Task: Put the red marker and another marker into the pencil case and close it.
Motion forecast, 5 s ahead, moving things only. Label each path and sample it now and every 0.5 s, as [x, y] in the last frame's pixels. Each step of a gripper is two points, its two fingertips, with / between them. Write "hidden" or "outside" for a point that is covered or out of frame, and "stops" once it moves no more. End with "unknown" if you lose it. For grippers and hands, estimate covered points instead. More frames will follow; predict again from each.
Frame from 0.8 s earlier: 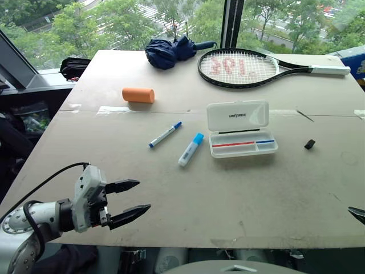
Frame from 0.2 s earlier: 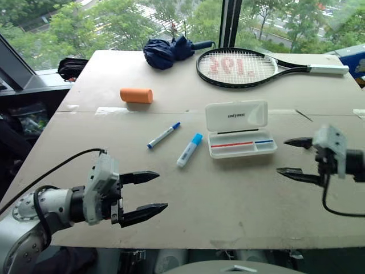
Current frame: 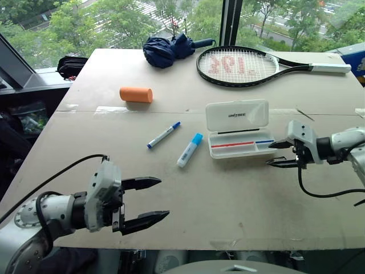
white plastic pencil case: [241, 129] [246, 132] [249, 137] [251, 141] [253, 141] [253, 141] [251, 141] [250, 141] [253, 141] stops
thin white marker with dark blue cap: [164, 135] [163, 135] [163, 135] [166, 135] [167, 134] [169, 131] [218, 137] [244, 145] [246, 150] stops
highlighter with light blue cap: [190, 150] [189, 150] [189, 150] [191, 150] [193, 150] [193, 150] [191, 150] [190, 150] [193, 150] [195, 151] [215, 150]
small black eraser: hidden hidden [308, 143] hidden [312, 146] [314, 147] [311, 145] [310, 144] [313, 145] stops
left gripper: [161, 181]/[169, 212] [164, 180]/[174, 211] [165, 179]/[176, 210] [152, 161]/[168, 181] [152, 138]/[168, 149] [164, 133]/[167, 136] [211, 136]/[214, 141] [235, 135]/[239, 144] [215, 137]/[222, 146] [192, 147]/[200, 152] [210, 148]/[214, 154]
right gripper: [268, 147]/[265, 163] [268, 155]/[266, 164] [269, 163]/[268, 168] [270, 152]/[272, 175] [282, 147]/[274, 181] [292, 152]/[273, 185] [321, 167]/[295, 197] [336, 174]/[306, 203] [323, 165]/[297, 198] [308, 157]/[289, 195] [315, 165]/[296, 201]

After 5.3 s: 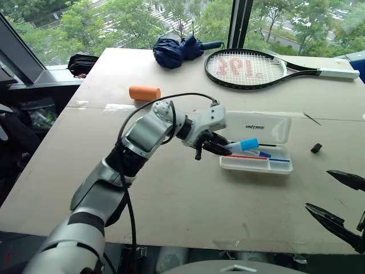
white plastic pencil case: [256, 142] [254, 142] [254, 142] [253, 141] [253, 141] [252, 141] [248, 140] [250, 141] [248, 141] [247, 146] [249, 155]
thin white marker with dark blue cap: [249, 151] [248, 150] [247, 150] [246, 150] [246, 150] [245, 149] [242, 149] [244, 149] [242, 148] [241, 148] hidden
highlighter with light blue cap: [238, 147] [250, 155] [245, 162] [244, 162] [244, 162] [243, 161] [240, 160] [242, 161] [240, 160] [240, 160] hidden
small black eraser: [317, 148] [314, 147] [314, 147] [313, 146] [313, 146] [303, 150] [280, 162] [276, 164] [272, 163] [271, 160] hidden
left gripper: [230, 144]/[232, 154] [242, 151]/[244, 160] [244, 148]/[244, 170] [229, 147]/[233, 171] [211, 150]/[217, 179] [203, 156]/[209, 188] [199, 167]/[202, 201] [201, 172]/[207, 210] [198, 172]/[206, 210] [188, 171]/[196, 203] [186, 175]/[194, 206]
right gripper: [326, 171]/[305, 204] [335, 180]/[312, 212] [339, 179]/[314, 212] [328, 162]/[316, 183] [314, 149]/[320, 157] [300, 149]/[308, 154] [280, 160]/[281, 168] [281, 152]/[280, 159] [286, 117]/[285, 119] [261, 119]/[260, 122] [259, 153]/[259, 157]

